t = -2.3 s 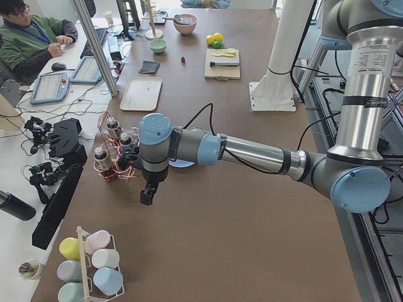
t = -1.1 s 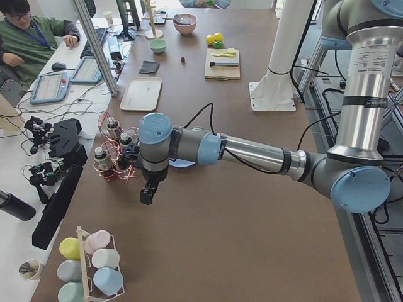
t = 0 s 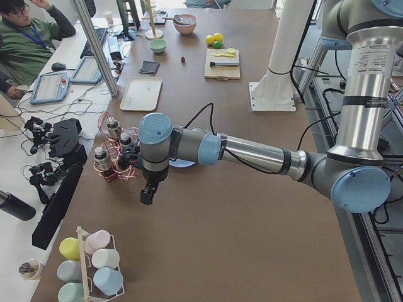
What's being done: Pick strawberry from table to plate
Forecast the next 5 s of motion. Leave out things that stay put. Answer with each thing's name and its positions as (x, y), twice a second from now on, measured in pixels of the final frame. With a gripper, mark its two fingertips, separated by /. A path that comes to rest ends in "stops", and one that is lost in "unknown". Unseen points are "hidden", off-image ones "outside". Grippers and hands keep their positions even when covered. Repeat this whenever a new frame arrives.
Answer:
robot's left gripper: (149, 202)/(161, 181) (150, 202)/(161, 182) (150, 203)/(162, 182) (150, 201)/(161, 181) (151, 202)/(162, 181) (153, 198)/(164, 177) (152, 196)/(163, 175) (147, 185)/(160, 166) (146, 179)/(160, 162) (153, 174)/(164, 157) (162, 174)/(170, 157)
robot's right gripper: (197, 2)/outside (197, 2)/outside (198, 2)/outside (198, 2)/outside (198, 2)/outside (198, 2)/outside (198, 2)/outside (198, 1)/outside (194, 4)/outside (190, 11)/(192, 7) (187, 18)/(189, 14)

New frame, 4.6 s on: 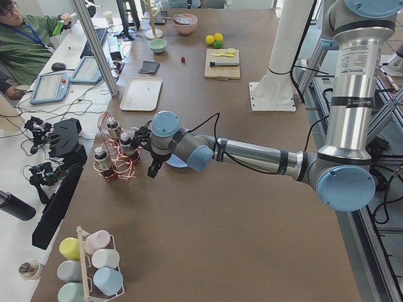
blue plate: (180, 150) (180, 150) (180, 150) (180, 150) (180, 150) (181, 143) (182, 135) (186, 121) (192, 105) (197, 88) (200, 87)
robot's left gripper: (155, 174)/(165, 157) (163, 173)/(171, 156) (175, 174)/(181, 158) (177, 174)/(182, 160) (176, 173)/(180, 163) (177, 166)/(178, 165) (173, 154)/(174, 153) (171, 123)/(172, 123) (184, 104)/(184, 103) (194, 99)/(194, 99) (202, 100)/(202, 100)
robot's right gripper: (190, 12)/(191, 8) (187, 19)/(189, 15) (186, 22)/(188, 18) (185, 22)/(187, 18) (186, 22)/(188, 18) (186, 22)/(188, 18) (185, 22)/(187, 18) (185, 23)/(187, 19) (182, 32)/(184, 28) (181, 44)/(183, 39) (180, 51)/(183, 45)

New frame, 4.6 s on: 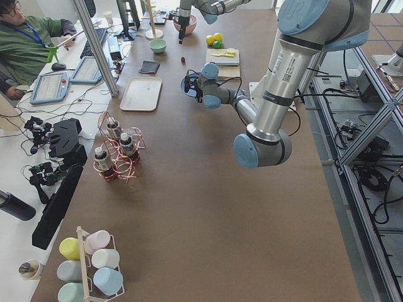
blue plate: (198, 86) (200, 87) (203, 89) stops
red strawberry: (183, 60) (183, 60) (183, 60) (183, 60) (183, 60) (183, 60) (181, 59) (181, 59) (184, 63) (191, 71) (200, 81)
robot's left gripper: (196, 99)/(196, 99) (202, 101)/(202, 100) (204, 102)/(204, 102) (204, 103)/(204, 102) (203, 109)/(204, 98) (203, 111)/(204, 98) (201, 111)/(203, 98) (190, 115)/(194, 102) (176, 120)/(183, 108) (169, 131)/(177, 118) (164, 151)/(172, 136)
robot's right gripper: (181, 45)/(183, 40) (180, 51)/(183, 46) (181, 56)/(183, 49) (181, 59)/(183, 53) (182, 61)/(184, 55) (182, 62)/(184, 57) (181, 61)/(182, 59) (179, 60)/(179, 58) (182, 64)/(183, 62) (192, 73)/(192, 71) (202, 84)/(202, 82)

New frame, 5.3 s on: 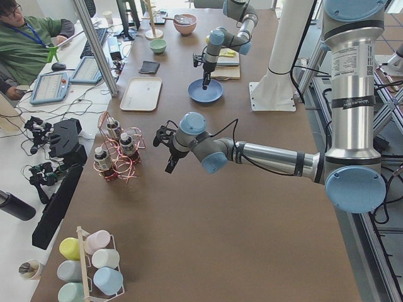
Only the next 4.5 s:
robot's left gripper: (167, 168)/(175, 152) (171, 177)/(178, 160) (170, 177)/(177, 160) (169, 176)/(176, 159) (166, 188)/(175, 171) (166, 205)/(175, 186) (171, 209)/(179, 188) (172, 213)/(180, 192) stops
robot's right gripper: (204, 89)/(204, 87) (203, 92)/(203, 89) (203, 93)/(203, 90) (199, 89)/(200, 81) (188, 63)/(188, 56) (184, 33)/(184, 27) (189, 14)/(189, 9) (194, 7)/(194, 3) stops

